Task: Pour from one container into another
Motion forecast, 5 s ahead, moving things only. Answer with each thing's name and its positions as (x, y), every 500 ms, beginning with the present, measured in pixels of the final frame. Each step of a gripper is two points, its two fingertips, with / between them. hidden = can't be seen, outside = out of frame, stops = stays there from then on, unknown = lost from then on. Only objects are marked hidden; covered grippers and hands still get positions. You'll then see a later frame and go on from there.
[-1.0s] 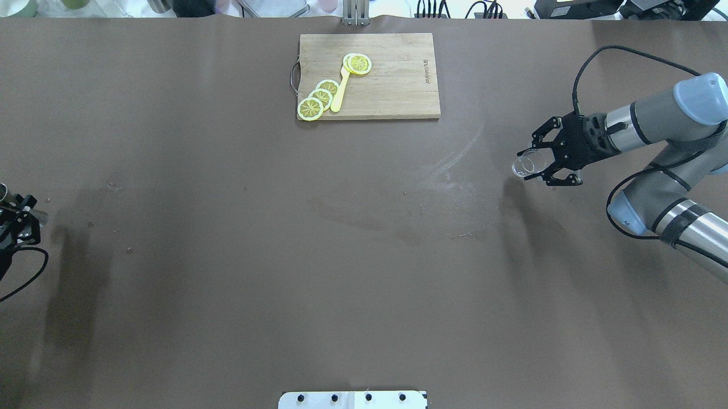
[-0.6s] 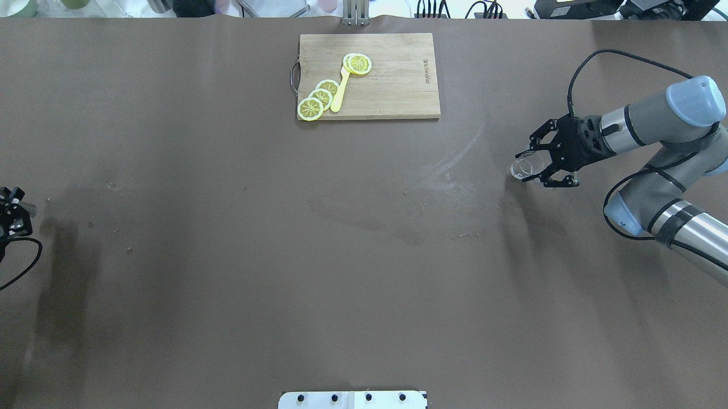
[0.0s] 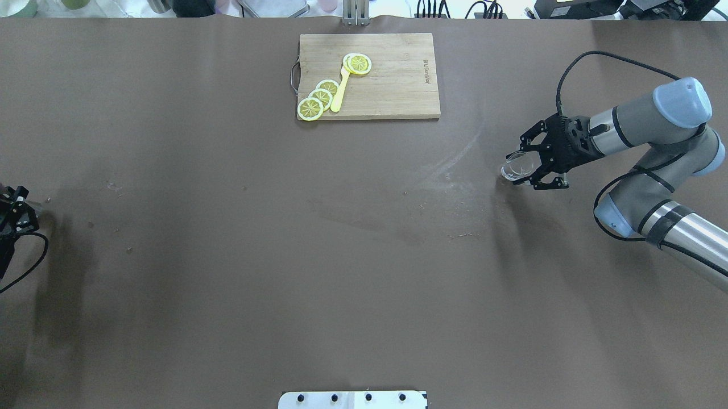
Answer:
robot's left gripper: (16, 189)/(25, 188) (15, 189)/(25, 189) (17, 190)/(27, 188) (11, 192)/(36, 189) outside/(43, 192) outside/(38, 209) outside/(45, 218) (28, 217)/(76, 218) (79, 205)/(128, 214) (128, 175)/(173, 187) (119, 145)/(159, 158)
robot's right gripper: (514, 183)/(508, 163) (512, 192)/(503, 158) (509, 191)/(499, 156) (507, 185)/(499, 147) (500, 161)/(497, 123) (500, 133)/(509, 100) (550, 69)/(576, 47) (628, 35)/(669, 23) (686, 50)/outside outside outside

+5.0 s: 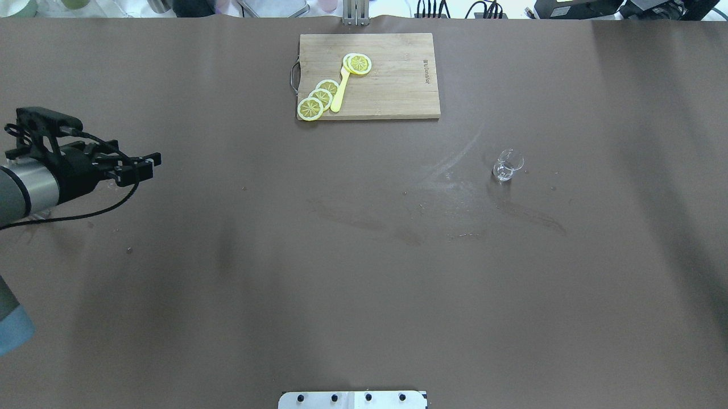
robot's left gripper: (118, 145)/(157, 157) (23, 141)/(66, 140) outside outside outside outside outside stops

